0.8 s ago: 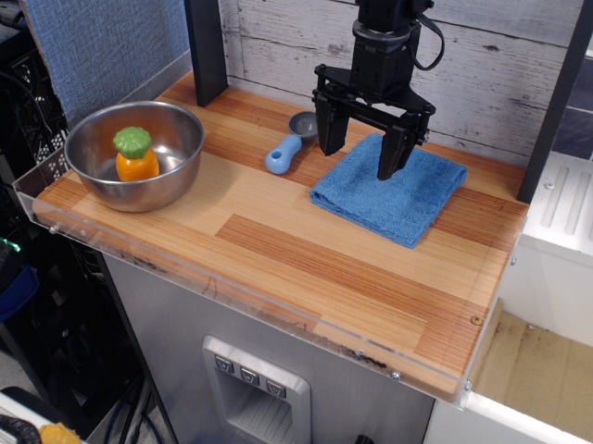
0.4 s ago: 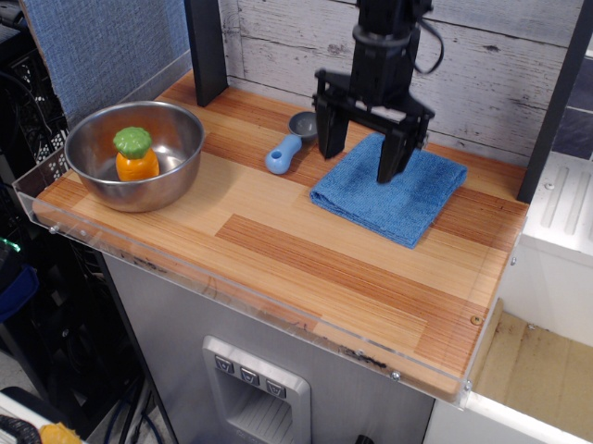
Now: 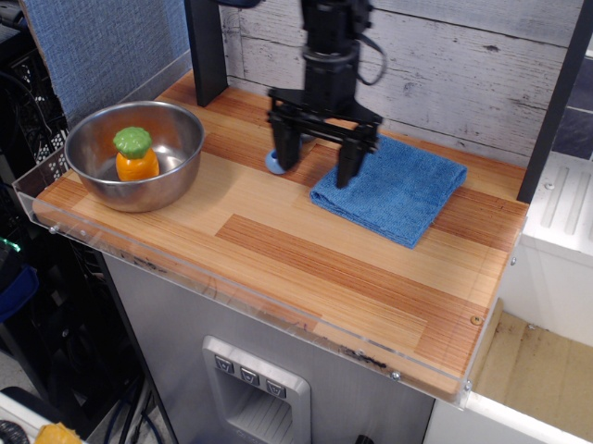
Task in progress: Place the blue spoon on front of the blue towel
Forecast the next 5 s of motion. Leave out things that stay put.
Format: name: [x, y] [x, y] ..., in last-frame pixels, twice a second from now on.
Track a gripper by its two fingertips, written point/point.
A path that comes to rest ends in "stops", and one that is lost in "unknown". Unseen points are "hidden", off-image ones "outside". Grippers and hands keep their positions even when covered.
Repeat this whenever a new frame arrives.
blue-handled spoon with grey scoop: [292, 142] [292, 142] [292, 142] [292, 142] [289, 142] [284, 132] [326, 186] [384, 275] [418, 306] [415, 306] [401, 300]
black robot gripper: [287, 168]/[343, 187] [259, 146]/[315, 161] [245, 137]/[300, 151] [252, 147]/[300, 161] [265, 155]/[292, 164] [260, 146]/[286, 153] [302, 202]/[331, 213] [357, 293]/[392, 312] [389, 327]/[427, 345] [376, 318]/[431, 337] [353, 302]/[423, 323]

